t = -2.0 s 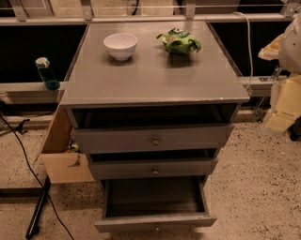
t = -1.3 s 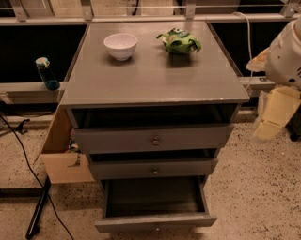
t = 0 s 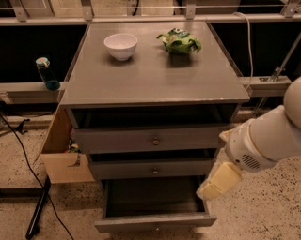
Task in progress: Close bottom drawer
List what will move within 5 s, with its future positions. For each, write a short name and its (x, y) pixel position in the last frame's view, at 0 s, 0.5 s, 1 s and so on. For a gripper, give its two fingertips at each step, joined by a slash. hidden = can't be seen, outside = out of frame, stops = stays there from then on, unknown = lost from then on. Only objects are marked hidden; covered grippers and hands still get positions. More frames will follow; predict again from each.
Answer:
robot gripper: (220, 135)/(199, 195) (207, 152)/(184, 209) (207, 150)/(182, 205) (217, 149)/(195, 203) (226, 148)/(207, 200) (234, 150)/(216, 199) (238, 159)/(221, 201) (237, 164)/(221, 206) (230, 173)/(221, 218) (220, 182)/(218, 228) (214, 187)/(215, 229)

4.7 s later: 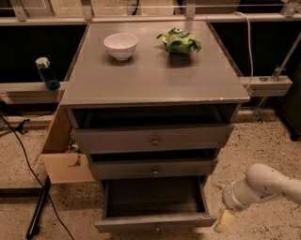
robot gripper: (215, 185)/(216, 230) (213, 188)/(214, 228) (210, 197)/(212, 220) (211, 204)/(211, 212) (210, 207)/(210, 210) (208, 208)/(209, 212) (206, 212)/(206, 215) (203, 216)/(203, 219) (203, 219)/(204, 222) (204, 223)/(204, 226) (202, 225)/(203, 228)

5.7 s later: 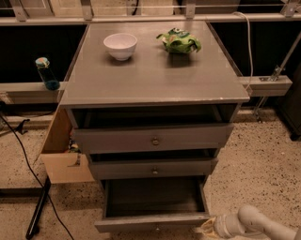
grey wooden drawer: (155, 205) (155, 205) (155, 204) (155, 203) (155, 201) (154, 197) (154, 195) (154, 195) (154, 195) (154, 195) (154, 193)
robot gripper: (200, 227)/(201, 230) (198, 224)/(199, 227) (196, 222)/(197, 225) (195, 220)/(195, 223) (193, 217)/(193, 221) (191, 213)/(192, 216) (190, 212)/(190, 215) (186, 211)/(186, 214) (182, 210)/(182, 213) (178, 208)/(179, 212) (177, 205)/(177, 208)

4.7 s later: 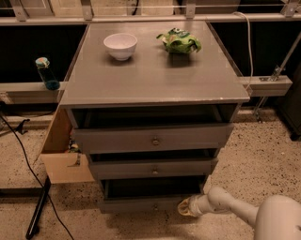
grey wooden drawer: (154, 194) (154, 192) (154, 190) (154, 189) (153, 187) stops
robot gripper: (178, 207)/(178, 210) (176, 204)/(177, 207) (175, 200)/(176, 203) (173, 197)/(174, 200) (171, 195)/(171, 197) (170, 193)/(170, 196) (172, 195)/(172, 198) (177, 201)/(177, 204) (179, 204)/(179, 207) (179, 202)/(181, 210) (180, 193)/(185, 220)

